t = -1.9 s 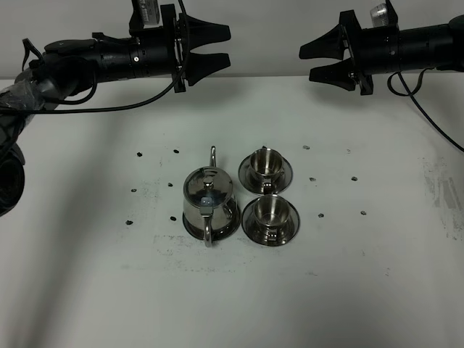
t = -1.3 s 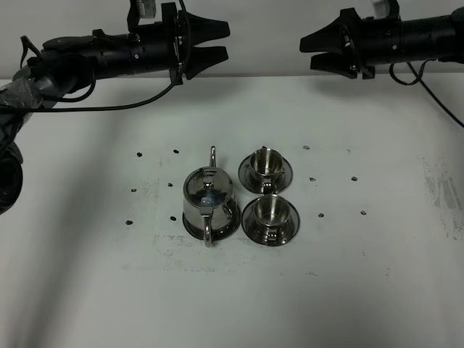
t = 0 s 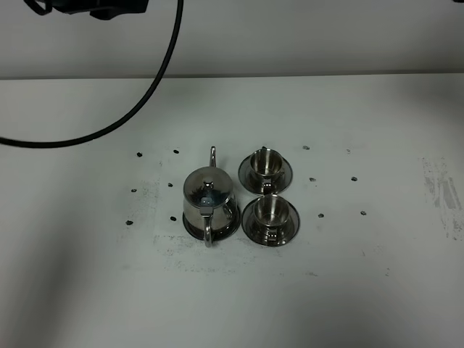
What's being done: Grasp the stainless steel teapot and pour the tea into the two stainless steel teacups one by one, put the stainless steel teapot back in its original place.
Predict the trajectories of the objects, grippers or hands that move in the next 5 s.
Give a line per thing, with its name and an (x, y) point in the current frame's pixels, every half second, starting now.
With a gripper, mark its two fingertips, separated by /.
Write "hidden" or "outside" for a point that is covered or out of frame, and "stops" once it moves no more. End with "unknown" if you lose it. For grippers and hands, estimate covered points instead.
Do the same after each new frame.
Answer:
left gripper: outside (124, 26)/(107, 10) (136, 28)/(118, 12) (148, 49)/(132, 32) (160, 70)/(147, 51) (173, 92)/(161, 71) (205, 120)/(192, 98) (222, 146)/(211, 124) (225, 175)/(212, 157) (219, 231)/(201, 211) (230, 257)/(208, 236)

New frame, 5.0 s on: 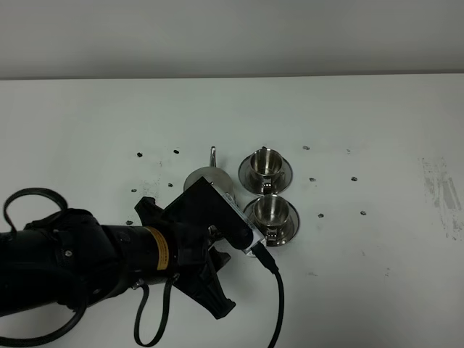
left gripper: (230, 257)/(208, 236) (234, 261)/(211, 238) (231, 248)/(209, 227) (214, 246)/(194, 226) (197, 244)/(179, 224) (170, 223)/(154, 203) (156, 193)/(141, 175) (176, 195)/(160, 178) (186, 208)/(169, 191) (190, 214)/(174, 198) (190, 217)/(177, 205)

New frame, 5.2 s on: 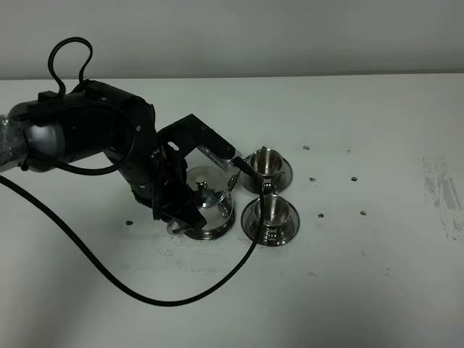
stainless steel teapot: (206, 201) (207, 200) (207, 200) (208, 200) (211, 196) (217, 185) (223, 175) (219, 163) (199, 148) (199, 136) (202, 134)
left gripper: (189, 218)/(178, 207) (187, 220)/(180, 213) (187, 222)/(181, 216) (188, 222)/(182, 216) (188, 216)/(183, 210) (190, 203)/(185, 197) (191, 191)/(187, 184) (185, 175)/(182, 168) (164, 153)/(163, 147) (167, 136)/(166, 130) (172, 129)/(172, 123)

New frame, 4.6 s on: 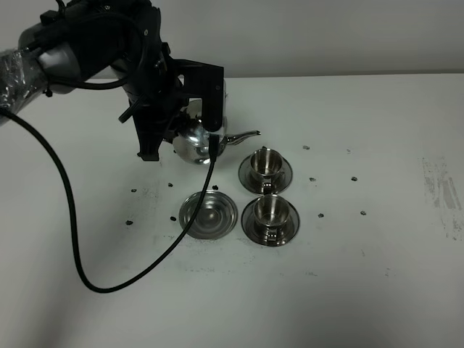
stainless steel teapot: (201, 133) (202, 134) (205, 132) (210, 126) (216, 122) (218, 119) stops
left gripper: (169, 133)/(168, 127) (173, 128)/(173, 122) (177, 120)/(179, 114) (185, 110)/(187, 104) (193, 103)/(195, 97) (197, 98)/(200, 92) (199, 94)/(202, 88) (203, 90)/(205, 84) (205, 89)/(208, 83) (206, 89)/(209, 83) (201, 103)/(202, 97)

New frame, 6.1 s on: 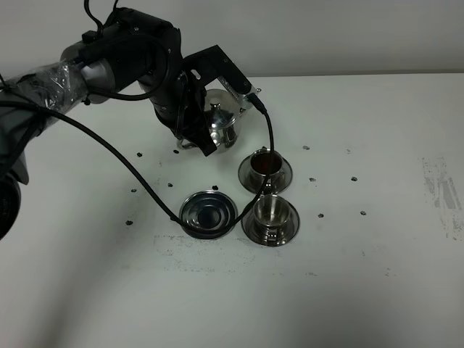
stainless steel teapot: (215, 122) (212, 118) (208, 114) (193, 152) (189, 178) (198, 176) (203, 174) (205, 169) (212, 163) (219, 162) (226, 161)
left gripper: (191, 137)/(186, 131) (186, 134)/(180, 128) (180, 130)/(175, 125) (160, 162)/(157, 156) (153, 178)/(152, 172) (164, 167)/(165, 161) (172, 158)/(175, 152) (180, 146)/(183, 140) (191, 138)/(194, 132) (200, 136)/(204, 130) (209, 134)/(213, 129)

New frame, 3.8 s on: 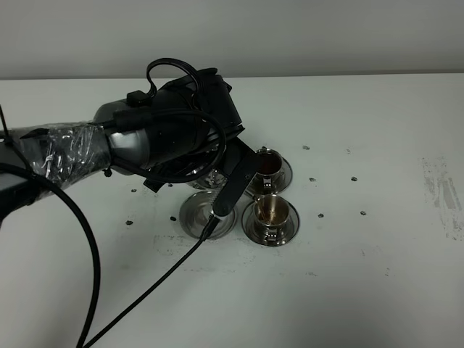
stainless steel teapot: (210, 164) (216, 163) (223, 161) (230, 160) (232, 159) (235, 160) (235, 159) (237, 162) (222, 162) (262, 167) (271, 215)
left gripper: (187, 138)/(191, 133) (196, 137)/(200, 131) (205, 135)/(209, 129) (214, 133)/(219, 128) (218, 131)/(222, 126) (223, 132)/(227, 127) (223, 131)/(227, 126) (223, 134)/(228, 129) (199, 138)/(203, 132) (226, 161)/(227, 155) (234, 213)/(235, 206)

